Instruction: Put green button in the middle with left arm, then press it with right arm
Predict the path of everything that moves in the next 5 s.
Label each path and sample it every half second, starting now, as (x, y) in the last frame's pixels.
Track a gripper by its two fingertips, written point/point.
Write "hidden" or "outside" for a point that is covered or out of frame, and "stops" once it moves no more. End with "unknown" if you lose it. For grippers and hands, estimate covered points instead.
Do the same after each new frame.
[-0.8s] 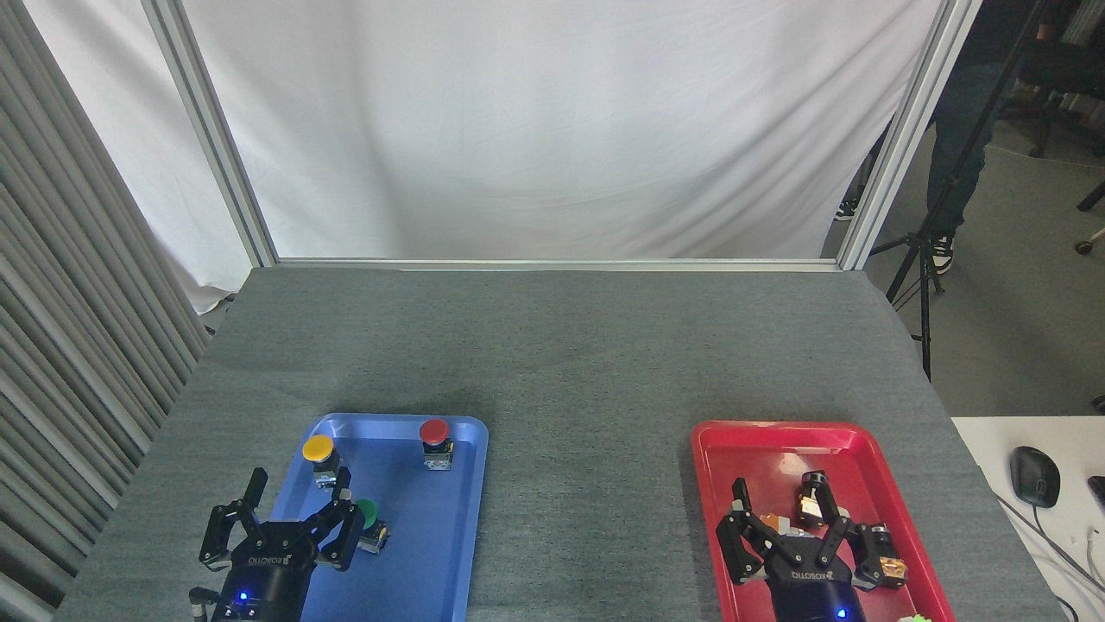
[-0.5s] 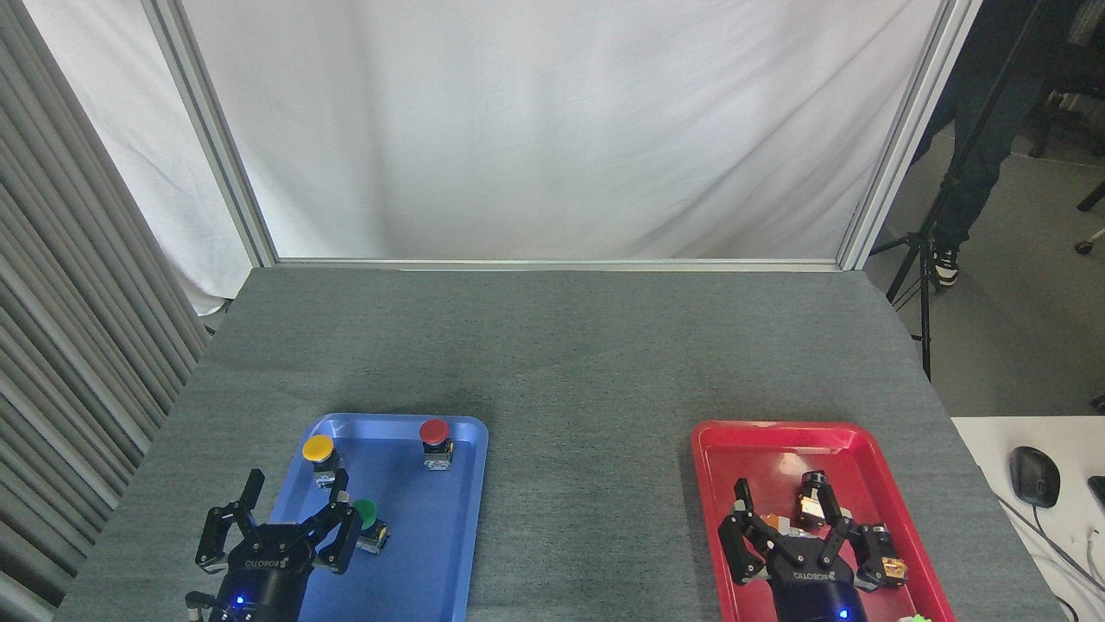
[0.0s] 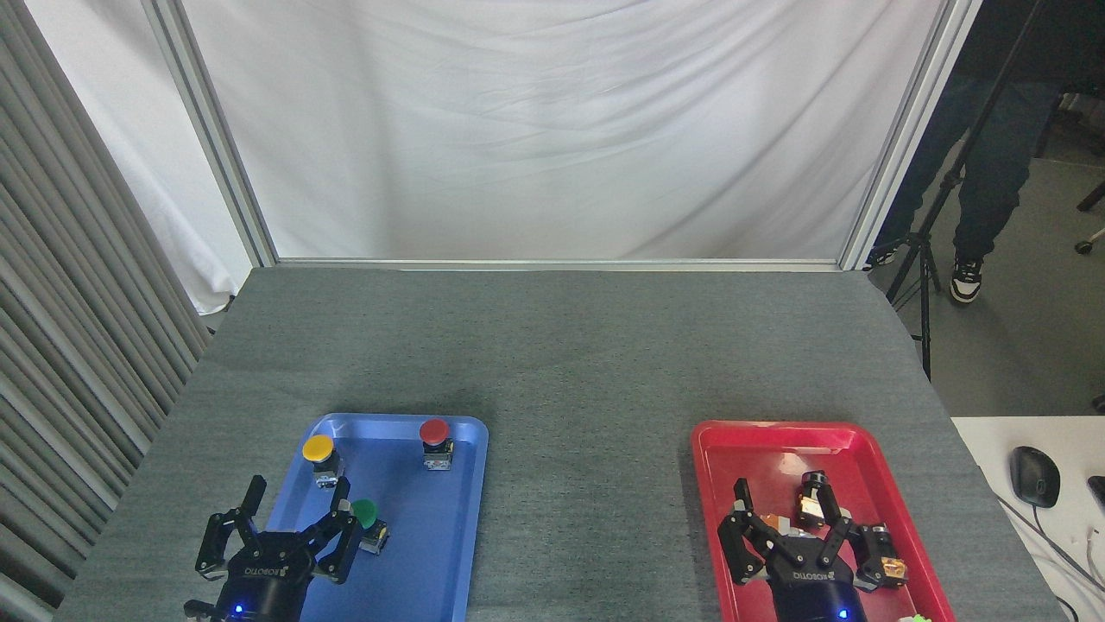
green push button: (366, 525) (366, 525) (366, 525) (366, 525) (366, 525) (366, 525) (366, 525) (365, 525) (367, 522) (381, 497) (549, 482)
robot's left gripper: (260, 471)/(338, 471) (251, 481)/(331, 482) (245, 483)/(325, 485) (241, 475)/(322, 479) (239, 479)/(319, 483) (244, 492)/(323, 496) (282, 518)/(354, 523) (322, 520)/(390, 526) (334, 510)/(365, 511) (383, 490)/(383, 490) (564, 456)/(564, 456)

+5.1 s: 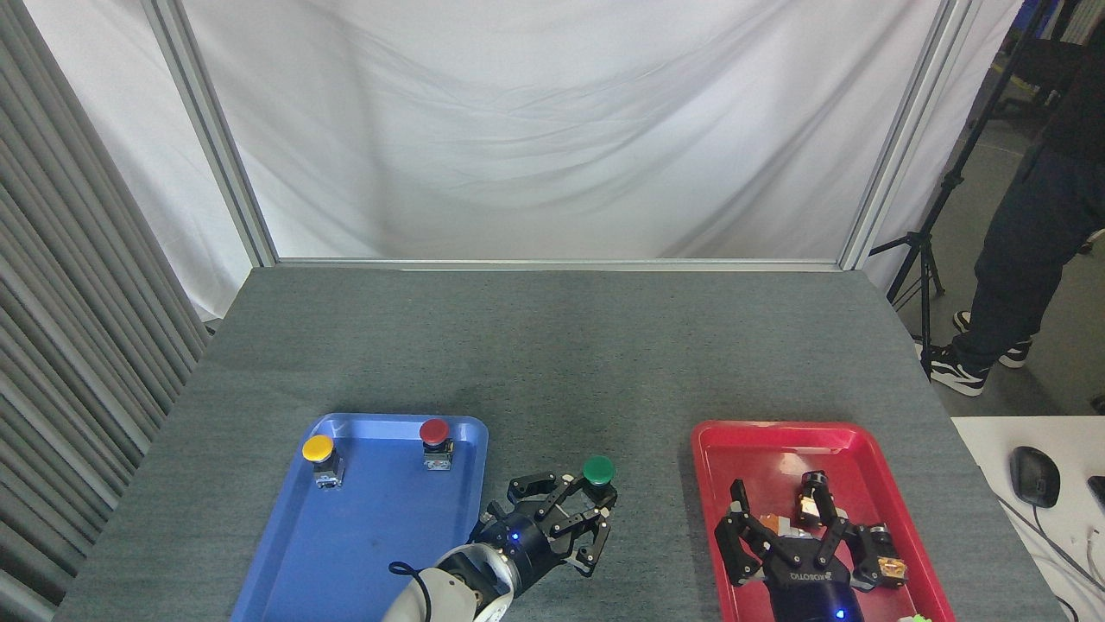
green push button: (597, 482) (613, 510) stops
robot's left gripper: (601, 475)/(601, 475) (587, 483)/(636, 530) (534, 477)/(592, 520) (252, 532)/(333, 527) (244, 536)/(325, 528) (233, 531)/(315, 520) stops
robot's right gripper: (815, 484)/(738, 481) (814, 486)/(736, 483) (764, 467)/(741, 467) (699, 468)/(699, 468) (652, 466)/(652, 466) (623, 486)/(623, 486) (621, 497)/(621, 497) (675, 451)/(603, 462) (760, 451)/(685, 455) (810, 497)/(733, 496) (821, 499)/(743, 497)

